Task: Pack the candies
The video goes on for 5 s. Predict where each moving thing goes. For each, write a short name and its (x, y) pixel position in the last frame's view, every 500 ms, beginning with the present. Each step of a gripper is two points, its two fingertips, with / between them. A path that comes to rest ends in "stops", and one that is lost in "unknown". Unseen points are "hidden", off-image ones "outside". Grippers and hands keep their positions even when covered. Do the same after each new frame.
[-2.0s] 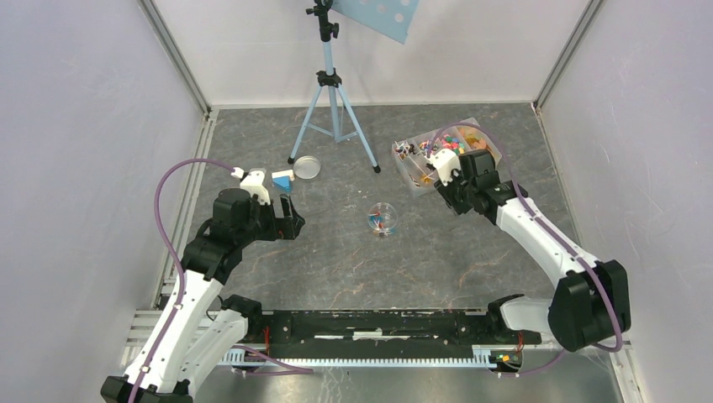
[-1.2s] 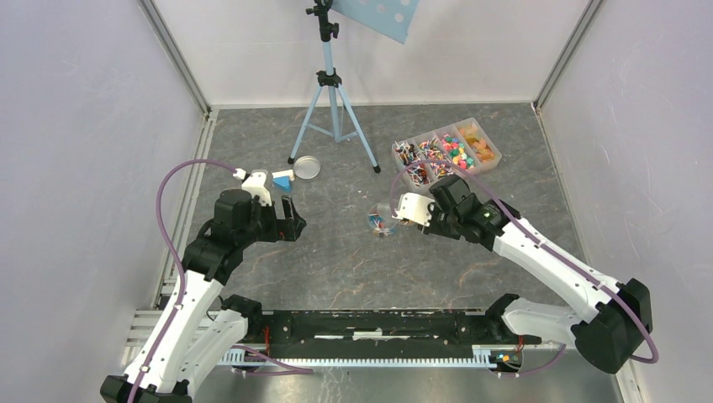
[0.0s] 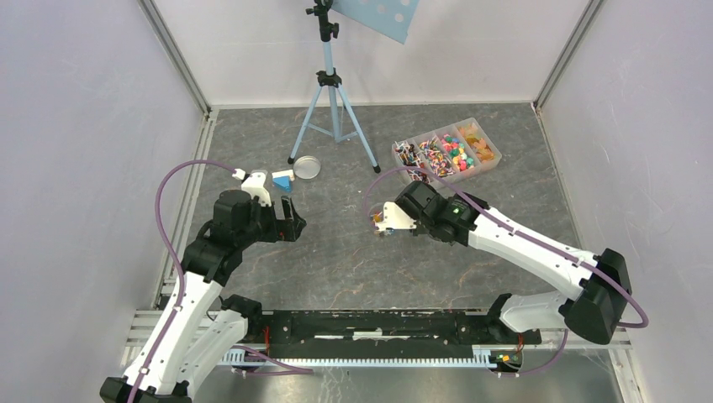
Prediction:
clear plastic scoop: (388, 220) (384, 219) (364, 215) (354, 213) (355, 207) (355, 208) (354, 215) (357, 216) stops
robot's left gripper: (275, 220)/(304, 221) (274, 219)/(303, 221) (296, 218)/(320, 217) (316, 210)/(334, 207) (303, 199)/(326, 193) (300, 197)/(323, 191) (319, 204)/(334, 199) (331, 208)/(333, 207) (334, 213)/(335, 213) (329, 215)/(330, 215) (326, 213)/(326, 213)
robot's right gripper: (445, 215)/(445, 206) (439, 213)/(440, 203) (405, 224)/(406, 214) (396, 228)/(397, 219) (395, 230)/(396, 221) (394, 232)/(396, 223) (391, 233)/(393, 224) (393, 226)/(395, 217) (393, 225)/(395, 216) (391, 219)/(394, 206) (389, 225)/(396, 199)

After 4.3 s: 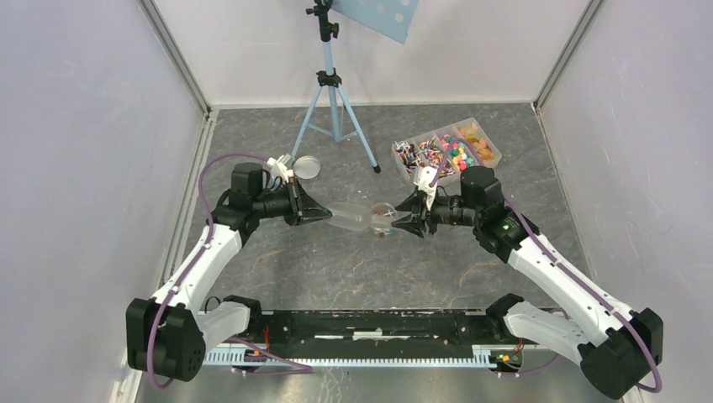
clear plastic scoop: (361, 218) (361, 221) (361, 212) (361, 210) (361, 210) (399, 181) (420, 163) (416, 163) (414, 164) (419, 167) (423, 170)
robot's left gripper: (330, 214)/(331, 214) (328, 215)/(329, 215) (325, 210)/(325, 210) (325, 209)/(325, 209) (325, 212)/(325, 211) (304, 209)/(319, 198) (289, 225)/(311, 218) stops
robot's right gripper: (392, 223)/(395, 209) (390, 222)/(396, 199) (388, 231)/(394, 202) (383, 225)/(389, 199) (383, 218)/(384, 210) (412, 172)/(418, 166) (433, 175)/(441, 170) (429, 173)/(436, 168) (430, 177)/(437, 172) (434, 188)/(441, 184) (435, 191)/(442, 188)

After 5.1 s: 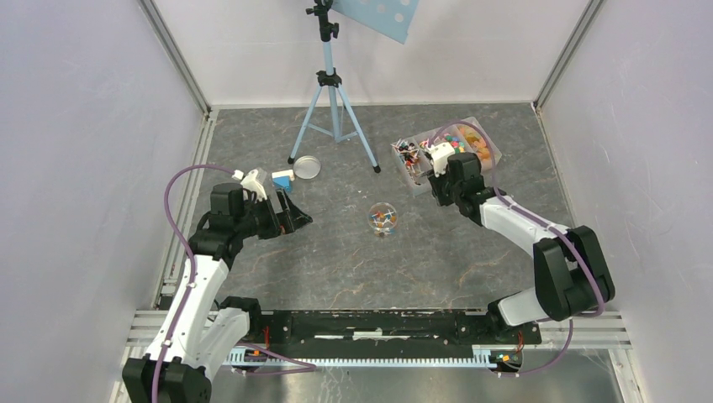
clear plastic scoop: (423, 170) (427, 174) (429, 176) (432, 176) (423, 186) (412, 199) (403, 210) (396, 220) (396, 220) (394, 215) (387, 202)
robot's right gripper: (436, 192)/(442, 188) (440, 196)/(446, 193) (442, 193)/(449, 190) (445, 190)/(452, 186) (442, 197)/(449, 193) (428, 210)/(433, 203) (432, 227)/(436, 219) (435, 235)/(439, 227) (437, 233)/(441, 225) (434, 226)/(439, 219) (411, 221)/(416, 214)

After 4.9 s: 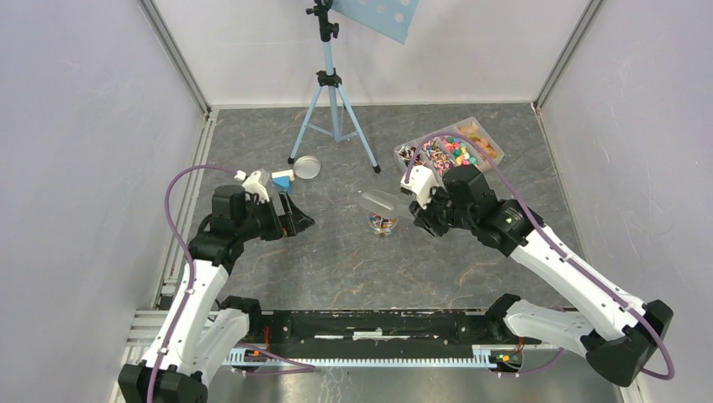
clear plastic scoop: (385, 205) (401, 184) (455, 151) (480, 135) (487, 137) (483, 141) (479, 139) stops
robot's right gripper: (414, 221)/(419, 213) (421, 199)/(427, 192) (475, 166)/(483, 162) (499, 160)/(507, 154) (513, 149)/(520, 143) (506, 157)/(512, 152) (499, 151)/(505, 146) (496, 152)/(502, 147) (495, 159)/(502, 155) (494, 161)/(501, 158) (494, 166)/(501, 163)

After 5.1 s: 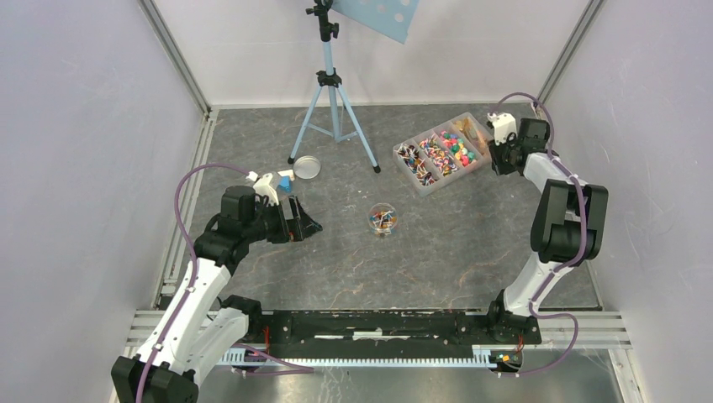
clear plastic scoop: (477, 137) (479, 130) (449, 137) (420, 160) (410, 184) (400, 208) (391, 219) (383, 221) (375, 223) (360, 224) (356, 220)
robot's left gripper: (297, 229)/(320, 227) (296, 228)/(320, 226) (296, 228)/(319, 226) (296, 227)/(319, 226) (297, 228)/(320, 226) (297, 228)/(320, 227) (297, 228)/(320, 227) (297, 228)/(320, 226) (296, 227)/(319, 226) (315, 203)/(328, 204) (323, 216)/(330, 215)
robot's right gripper: (494, 166)/(501, 163) (496, 157)/(503, 154) (472, 154)/(478, 149) (447, 182)/(451, 174) (445, 219)/(447, 211) (445, 225)/(446, 216) (448, 219)/(449, 211) (450, 220)/(451, 211) (430, 223)/(432, 214) (396, 233)/(396, 224) (388, 223)/(389, 214)

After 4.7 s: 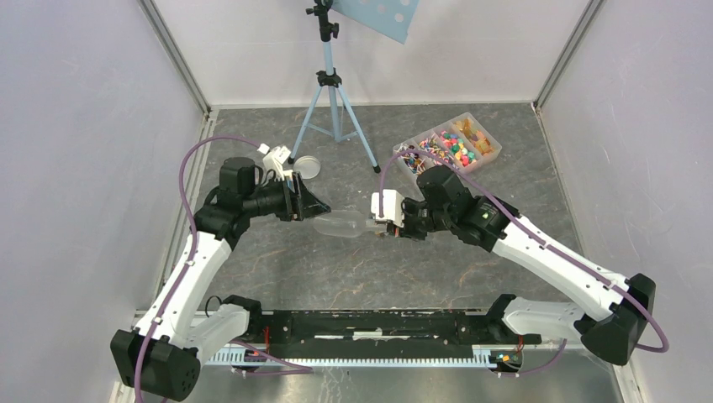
clear plastic scoop: (351, 225) (360, 215) (366, 211) (369, 210) (369, 210) (369, 209) (372, 201) (445, 152) (476, 132) (479, 133) (481, 140)
robot's left gripper: (317, 208)/(330, 208) (331, 214)/(331, 214) (334, 215)/(334, 215) (334, 217)/(334, 217) (334, 216)/(334, 216) (334, 216)/(334, 216) (334, 226)/(333, 209) (310, 219)/(328, 213) (305, 231)/(325, 228) stops
robot's right gripper: (388, 231)/(389, 222) (390, 220)/(391, 211) (392, 222)/(396, 198) (394, 220)/(397, 194) (392, 217)/(395, 194) (391, 216)/(393, 194) (392, 209)/(393, 199) (459, 147)/(466, 141) (495, 136)/(503, 131) (491, 135)/(498, 130) (497, 156)/(504, 152)

